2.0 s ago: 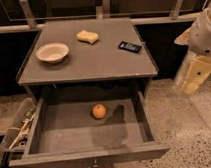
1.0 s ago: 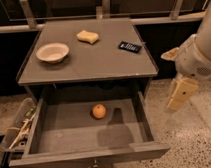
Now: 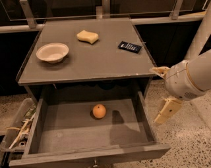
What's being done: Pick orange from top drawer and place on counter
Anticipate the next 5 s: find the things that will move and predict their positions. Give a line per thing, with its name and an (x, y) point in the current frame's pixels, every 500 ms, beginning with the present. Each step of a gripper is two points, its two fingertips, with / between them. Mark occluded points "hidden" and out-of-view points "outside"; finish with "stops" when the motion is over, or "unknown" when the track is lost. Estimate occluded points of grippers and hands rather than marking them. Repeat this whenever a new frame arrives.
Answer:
robot gripper: (150, 70)/(156, 124) (146, 72)/(150, 125) (137, 78)/(136, 127) (131, 82)/(128, 127) (130, 83)/(126, 127) (121, 87)/(116, 128) (113, 91)/(107, 128) (108, 94)/(102, 130) (105, 97)/(99, 129) (104, 99)/(98, 128) (103, 102)/(97, 125)

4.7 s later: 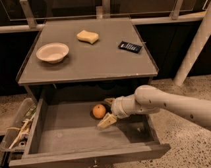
orange: (99, 111) (99, 112) (99, 112) (100, 112) (105, 113) (107, 109) (107, 91) (105, 74) (105, 73) (104, 59) (104, 45)
robot gripper: (104, 100)/(98, 127) (103, 103)/(97, 123) (101, 105)/(97, 119) (103, 105)/(99, 120) (107, 105)/(104, 122) (109, 100)/(107, 119) (108, 80)/(107, 101) (107, 63)/(106, 84) (107, 62)/(106, 83) (107, 49)/(105, 68) (107, 35)/(104, 54)

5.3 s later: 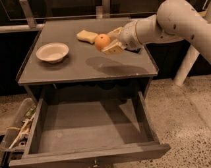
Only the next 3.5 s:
orange: (103, 42) (104, 44) (105, 47) (104, 51) (104, 52) (104, 52) (103, 53) (102, 54)
robot gripper: (106, 34)/(101, 51) (108, 38)/(102, 52) (108, 42)/(102, 54) (108, 45)/(102, 57) (107, 47)/(102, 58) (107, 47)/(102, 59) (107, 49)/(101, 62) (114, 40)/(102, 69)

